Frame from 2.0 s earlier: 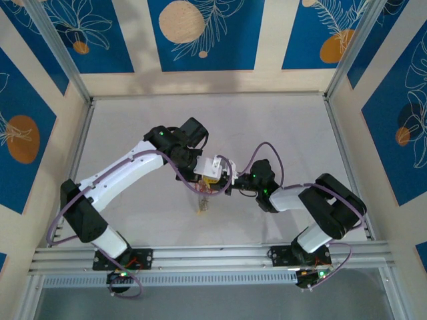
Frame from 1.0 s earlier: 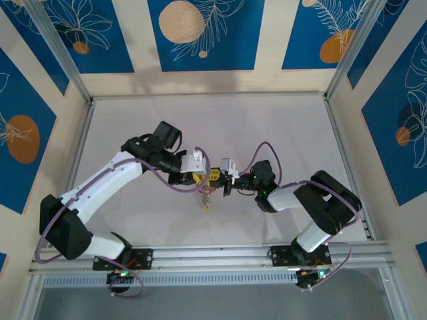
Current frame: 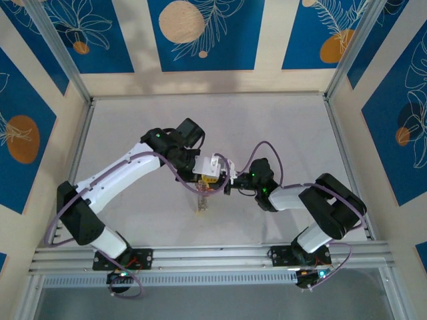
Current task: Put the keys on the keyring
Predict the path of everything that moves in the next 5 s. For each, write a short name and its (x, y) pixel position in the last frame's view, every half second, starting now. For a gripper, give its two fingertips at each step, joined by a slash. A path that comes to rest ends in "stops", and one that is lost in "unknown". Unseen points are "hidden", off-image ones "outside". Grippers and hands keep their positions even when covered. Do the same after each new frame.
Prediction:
robot's left gripper: (202, 176)/(202, 176) (199, 174)/(199, 178) (199, 176)/(199, 177) (199, 174)/(199, 174) (200, 175)/(200, 175) (200, 176)/(200, 176) (201, 176)/(201, 176) (197, 174)/(197, 174) (192, 178)/(192, 178) (196, 166)/(196, 173) (202, 173)/(202, 174)

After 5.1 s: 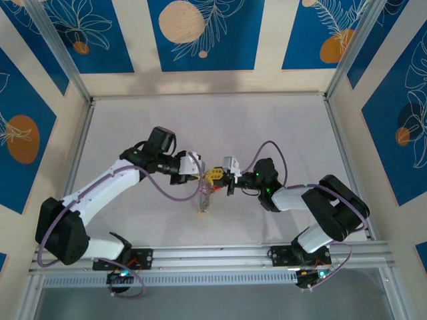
large metal keyring plate with tags: (206, 191) (206, 192) (205, 192) (206, 193) (206, 195) (206, 194) (207, 191) (210, 184) (211, 180) (210, 178) (204, 172)
key with yellow tag: (208, 179) (208, 179) (208, 179) (207, 179) (207, 179) (207, 178) (209, 177) (212, 170) (213, 165) (215, 164) (220, 165)
robot's left gripper: (202, 174)/(202, 174) (199, 172)/(199, 172) (199, 172)/(199, 172) (200, 174)/(200, 174) (195, 176)/(195, 176) (197, 176)/(196, 180) (195, 168)/(196, 177) (193, 173)/(196, 184) (202, 180)/(208, 190) (203, 180)/(203, 180) (199, 170)/(199, 170)
robot's right gripper: (206, 175)/(206, 174) (206, 176)/(206, 173) (206, 176)/(206, 173) (205, 175)/(205, 174) (205, 174)/(205, 174) (206, 172)/(206, 172) (209, 173)/(209, 173) (212, 163)/(212, 163) (214, 159)/(214, 159) (217, 159)/(217, 159) (222, 156)/(223, 155)

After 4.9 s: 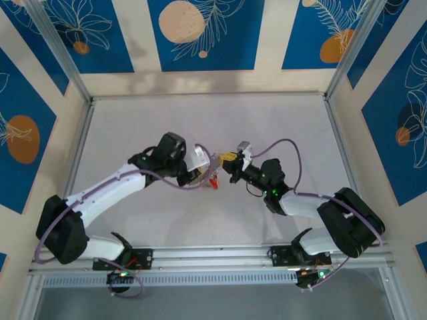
large metal keyring plate with tags: (206, 171) (200, 176) (198, 174) (195, 171) (193, 169) (193, 169) (193, 168) (196, 167) (198, 165) (196, 170) (192, 172)
key with yellow tag: (220, 161) (221, 180) (217, 180) (212, 180) (208, 180) (209, 181) (209, 181) (218, 179) (227, 177) (224, 181) (222, 187)
robot's left gripper: (201, 172)/(201, 172) (193, 171)/(193, 171) (186, 169)/(186, 169) (185, 165)/(185, 165) (186, 162)/(186, 162) (186, 162)/(186, 162) (187, 162)/(187, 162) (185, 161)/(185, 161) (191, 161)/(191, 161) (189, 166)/(189, 166) (190, 169)/(190, 169)
robot's right gripper: (221, 155)/(221, 155) (224, 167)/(228, 163) (221, 189)/(222, 178) (214, 197)/(216, 183) (206, 192)/(208, 181) (205, 190)/(208, 178) (205, 187)/(206, 184) (209, 184)/(209, 184) (228, 177)/(228, 177) (224, 183)/(224, 182) (222, 189)/(222, 189)

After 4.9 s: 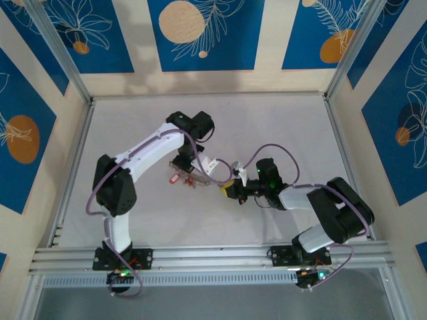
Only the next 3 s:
large metal keyring plate with tags: (191, 173) (193, 171) (195, 169) (197, 171) (201, 172) stops
key with yellow tag: (222, 187) (222, 187) (213, 189) (218, 193) (222, 192) stops
robot's left gripper: (190, 168)/(190, 168) (195, 166)/(195, 166) (199, 163)/(199, 163) (208, 161)/(206, 164) (213, 152)/(210, 160) (177, 118)/(187, 141) (140, 163)/(162, 173)
robot's right gripper: (222, 188)/(222, 188) (224, 189)/(224, 188) (224, 189)/(225, 187) (227, 187)/(229, 185) (232, 175)/(237, 169) (239, 165)/(255, 153) (263, 159)/(284, 153)

